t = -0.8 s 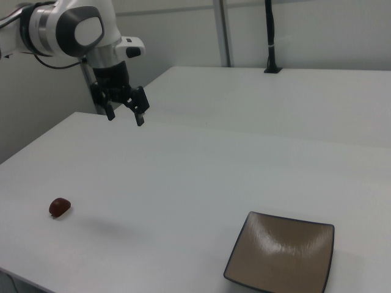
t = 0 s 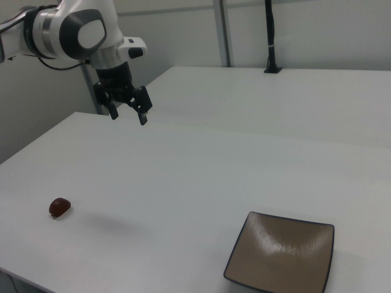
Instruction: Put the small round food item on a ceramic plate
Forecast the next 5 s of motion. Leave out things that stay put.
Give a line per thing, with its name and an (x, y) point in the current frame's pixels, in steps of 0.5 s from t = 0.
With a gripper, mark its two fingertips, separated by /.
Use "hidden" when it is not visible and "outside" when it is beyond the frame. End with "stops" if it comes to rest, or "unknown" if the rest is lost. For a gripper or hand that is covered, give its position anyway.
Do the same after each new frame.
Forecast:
small dark red food item: (60, 208) (60, 208) (60, 208) (60, 208) (60, 208) (60, 208) (60, 208) (61, 204) (61, 200) (62, 196) (89, 168)
gripper: (144, 124)/(118, 119) (138, 124)/(111, 120) (93, 129)/(65, 126) (57, 150)/(31, 148) (54, 171)/(32, 166) (59, 186)/(40, 179) (60, 203)/(41, 194) (67, 211)/(50, 204) (64, 212)/(56, 209) (63, 202)/(59, 200) (86, 161)/(82, 159)

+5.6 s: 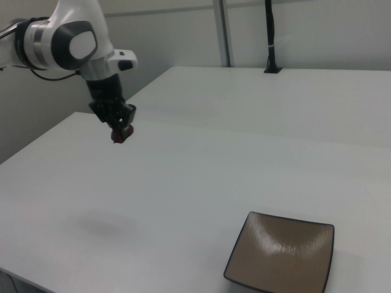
small dark red food item: (122, 133) (167, 150) (209, 170) (245, 203) (273, 231) (277, 246) (280, 256) stops
gripper: (125, 137)/(120, 136) (167, 146)/(161, 145) (219, 176)/(211, 175) (261, 211)/(252, 210) (281, 237)/(271, 237) (287, 257)/(275, 255) (299, 260)/(267, 257) (290, 212)/(251, 209) (230, 134)/(195, 128) (174, 116)/(144, 109) (146, 115)/(117, 108)

